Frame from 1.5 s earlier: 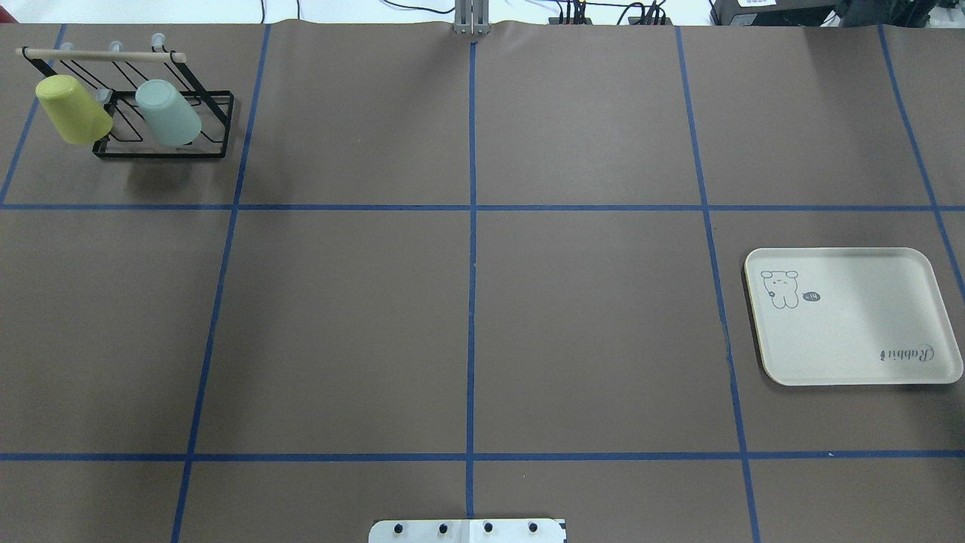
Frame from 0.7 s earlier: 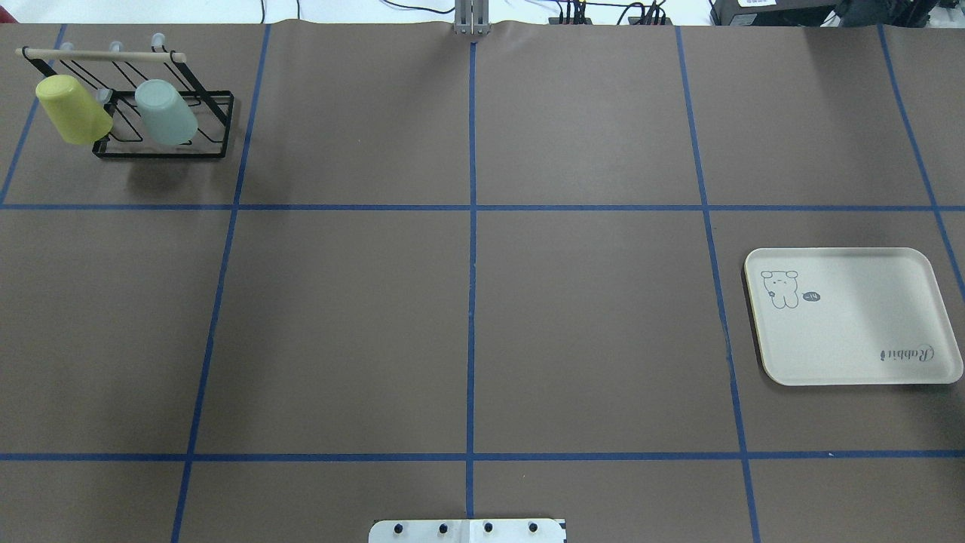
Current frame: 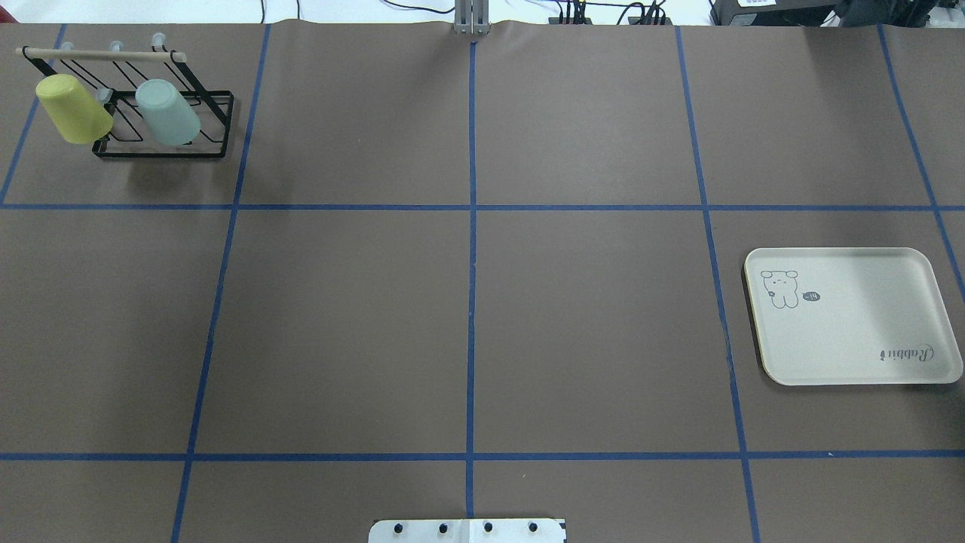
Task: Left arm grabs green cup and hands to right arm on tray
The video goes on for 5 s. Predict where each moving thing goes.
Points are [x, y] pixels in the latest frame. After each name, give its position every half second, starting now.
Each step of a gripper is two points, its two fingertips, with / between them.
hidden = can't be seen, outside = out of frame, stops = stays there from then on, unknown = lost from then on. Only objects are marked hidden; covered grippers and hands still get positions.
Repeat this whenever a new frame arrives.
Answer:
robot's left gripper: outside outside [37, 81]/[91, 97] [100, 82]/[160, 93] [122, 94]/[183, 108] [128, 97]/[189, 112] [136, 99]/[188, 112] [136, 99]/[186, 112] [141, 100]/[183, 111] [138, 92]/[180, 105] [122, 81]/[168, 96]

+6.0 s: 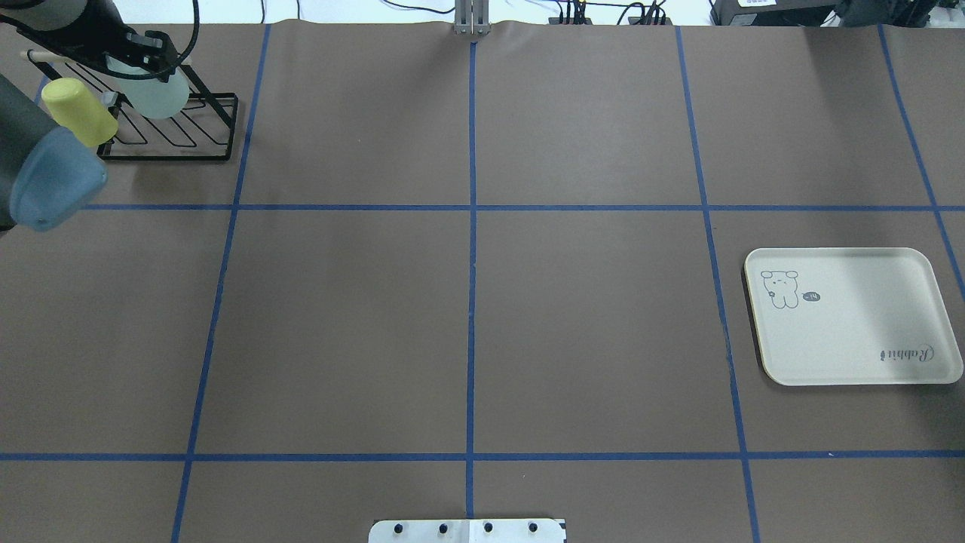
pale green cup: [149, 83] [213, 94] [283, 120] [361, 162] [439, 203] [486, 227] [506, 234] [520, 242] [531, 249] [541, 256] [545, 255]
robot's left gripper: [116, 68]/[167, 77] [176, 85]/[223, 83] [253, 113]/[294, 95] [345, 157]/[380, 124] [417, 216]/[449, 181] [453, 239]/[478, 191] [467, 250]/[488, 194] [482, 274]/[503, 219] [496, 280]/[519, 226] [502, 278]/[525, 224] [505, 277]/[529, 223]
robot's right gripper: outside [962, 151]/outside [885, 139]/[928, 146] [842, 139]/[869, 157] [815, 144]/[826, 166] [779, 141]/[772, 170] [735, 161]/[703, 201] [713, 166]/[667, 219] [632, 164]/[598, 224] [604, 160]/[575, 222] [599, 168]/[573, 229]

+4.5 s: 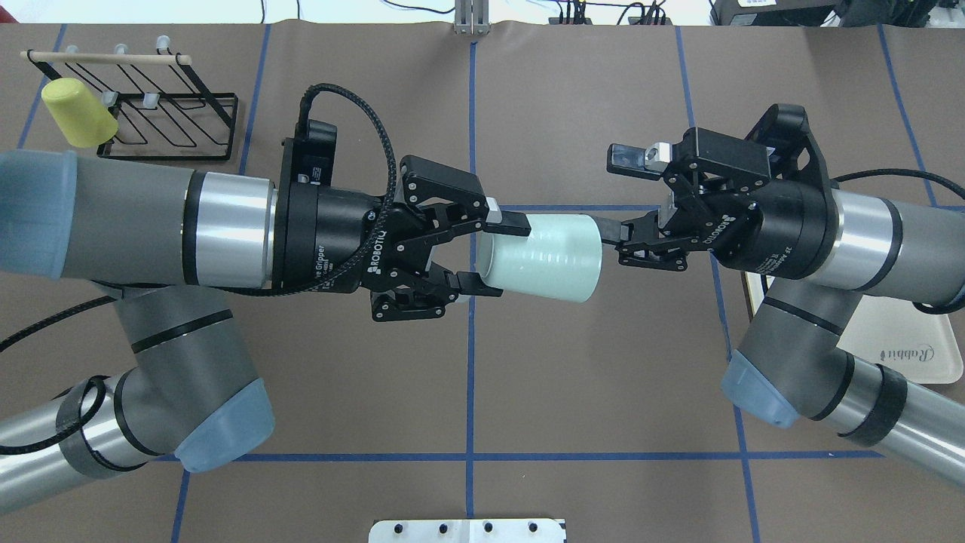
pale green cup: [541, 256] [545, 255] [547, 255] [547, 255] [552, 242] [569, 222] [627, 170] [694, 160] [778, 180] [871, 226] [913, 259]
robot's left gripper: [502, 278]/[525, 224] [505, 277]/[529, 223] [506, 276]/[530, 222] [507, 276]/[531, 222] [497, 274]/[531, 201] [475, 257]/[512, 191] [436, 240]/[483, 194] [354, 202]/[412, 178] [217, 177]/[283, 181] [40, 164]/[106, 188] outside
robot's right gripper: [604, 160]/[575, 222] [599, 167]/[573, 228] [588, 190]/[569, 239] [572, 202]/[564, 228] [564, 211]/[562, 217] [575, 192]/[575, 195] [625, 141]/[626, 144] [681, 128]/[682, 131] [745, 151]/[747, 153] [842, 210]/[845, 211] [889, 254]/[892, 254]

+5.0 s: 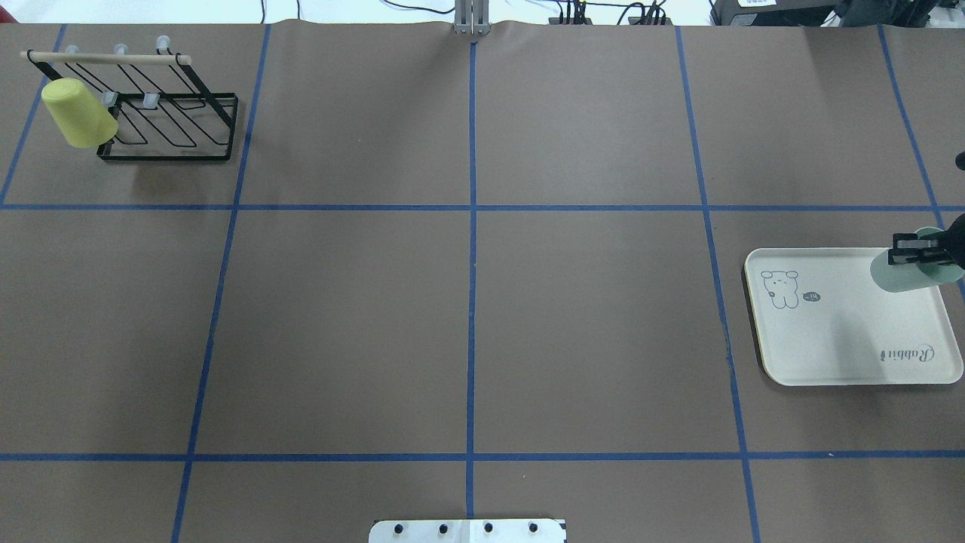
pale green cup: [917, 262] [895, 284] [864, 302] stops
robot's right gripper: [890, 257]/[893, 257] [874, 281]/[876, 281] [849, 293]/[865, 293] [837, 283]/[894, 282] [889, 245]/[955, 236] outside outside outside outside outside outside

